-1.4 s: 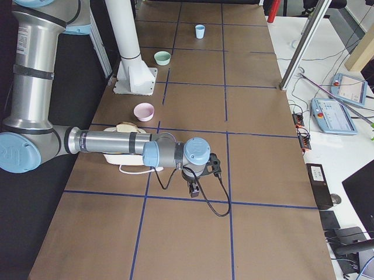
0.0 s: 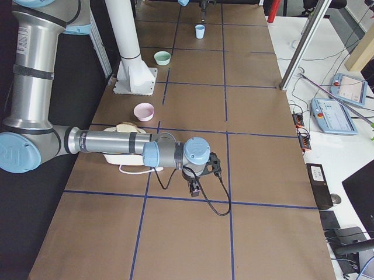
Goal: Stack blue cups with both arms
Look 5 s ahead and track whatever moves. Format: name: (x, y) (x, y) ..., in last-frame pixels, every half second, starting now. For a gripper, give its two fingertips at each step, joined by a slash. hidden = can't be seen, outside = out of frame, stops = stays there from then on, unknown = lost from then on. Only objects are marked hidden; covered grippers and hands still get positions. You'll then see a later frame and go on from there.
light blue cup: (200, 32) (200, 32) (200, 32) (201, 33) (208, 40) (208, 52) (208, 64) (207, 76) stops
left gripper: (195, 197)/(195, 194) (195, 197)/(195, 194) (195, 197)/(195, 194) (195, 197)/(195, 194) (195, 197)/(195, 194) (195, 197)/(195, 194) (195, 197)/(195, 194) (195, 197)/(195, 194) (196, 195)/(196, 192) (198, 192)/(198, 190) (200, 188)/(200, 185)
right gripper: (203, 20)/(203, 23) (201, 25)/(201, 27) (200, 26)/(200, 29) (201, 29)/(201, 31) (208, 36)/(208, 37) (208, 46)/(208, 48) (208, 57)/(208, 60) (207, 69)/(207, 72) outside outside outside

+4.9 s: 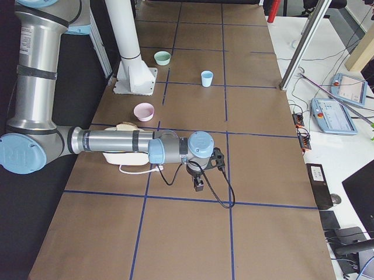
light blue cup: hidden (189, 155) (189, 155) (189, 155) (189, 155) (192, 151) (196, 140) (200, 114) (204, 88) (208, 65) (206, 67)
left gripper: (199, 191)/(199, 188) (202, 182)/(202, 178) (199, 178)/(199, 174) (195, 174)/(195, 169) (191, 170)/(191, 165) (192, 159)/(192, 155) (196, 147)/(196, 143) (199, 120)/(199, 117) (203, 93)/(203, 90) (206, 69)/(206, 67) (205, 72)/(205, 69)

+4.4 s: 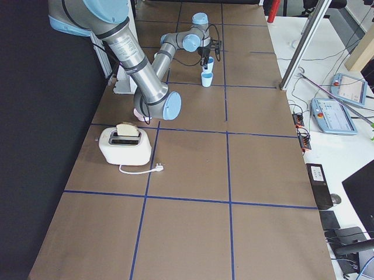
light blue cup: (208, 65) (206, 67) (206, 69) (205, 72) (207, 76) (207, 77) (207, 77) hidden hidden (207, 77) (207, 77)
left gripper: (206, 69)/(206, 66) (205, 71)/(205, 69) (204, 73)/(204, 71) (203, 74)/(204, 72) (203, 76)/(203, 72) (203, 77)/(204, 73) (212, 89)/(213, 85) (224, 112)/(226, 109) (213, 158)/(214, 155) (203, 189)/(204, 186) (196, 195)/(197, 192)

